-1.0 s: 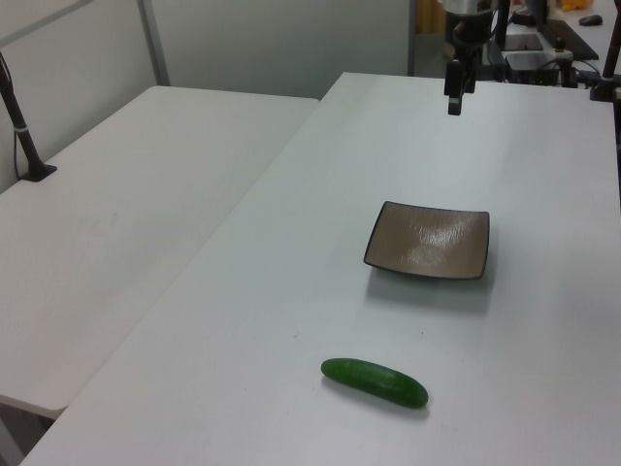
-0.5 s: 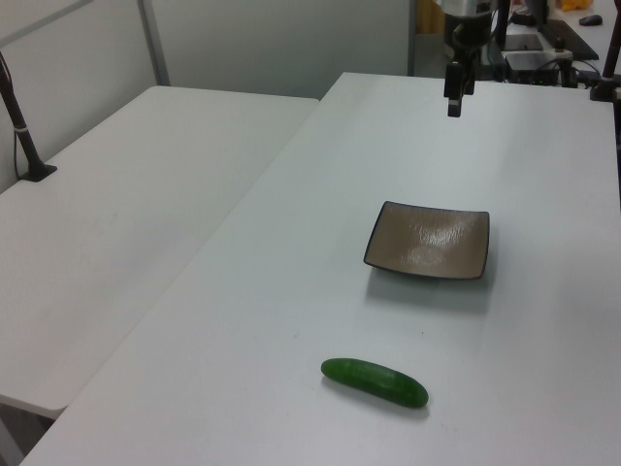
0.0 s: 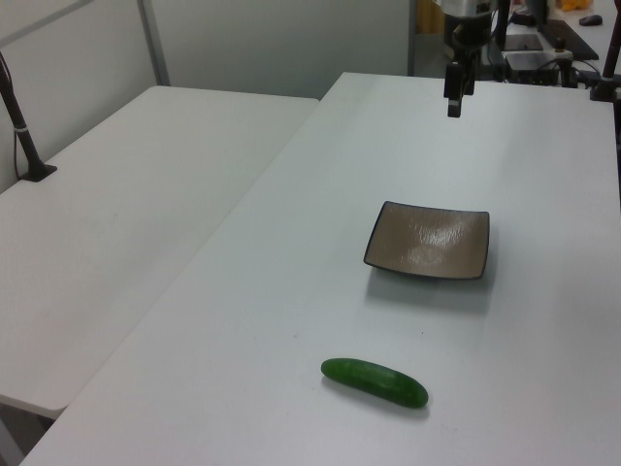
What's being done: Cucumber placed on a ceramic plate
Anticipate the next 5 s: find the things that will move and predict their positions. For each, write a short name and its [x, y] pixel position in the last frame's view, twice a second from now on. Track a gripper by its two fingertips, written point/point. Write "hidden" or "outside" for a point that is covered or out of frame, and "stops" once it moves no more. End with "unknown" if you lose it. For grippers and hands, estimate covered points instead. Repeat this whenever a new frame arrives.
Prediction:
green cucumber: [375, 382] [375, 382] [375, 382] [375, 382] [375, 382] [373, 384] [370, 350] [368, 281] [390, 253] [411, 236] [425, 246]
gripper: [468, 96]/[455, 117] [461, 106]/[448, 125] [412, 181]/[399, 204] [384, 254]/[375, 284] [377, 341]/[371, 381] [374, 376]/[372, 401] [358, 348]/[353, 367] [361, 265]/[356, 280] [395, 243]/[391, 257] [409, 234]/[400, 263] [413, 219]/[403, 248]

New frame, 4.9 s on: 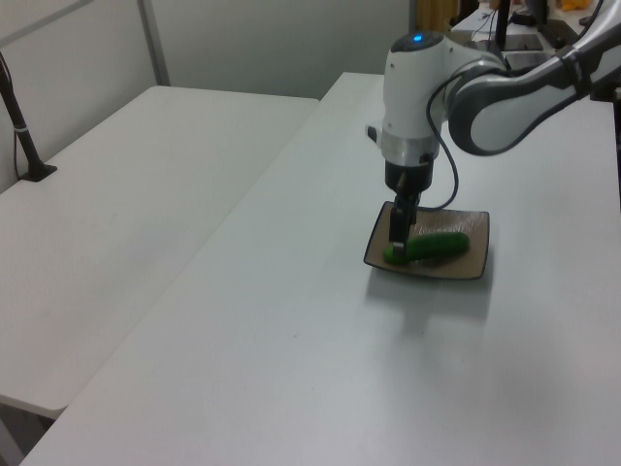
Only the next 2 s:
gripper: [410, 224]/[400, 253] [440, 150]/[430, 176] [469, 95]/[457, 112] [473, 90]/[463, 106] [472, 95]/[464, 114]

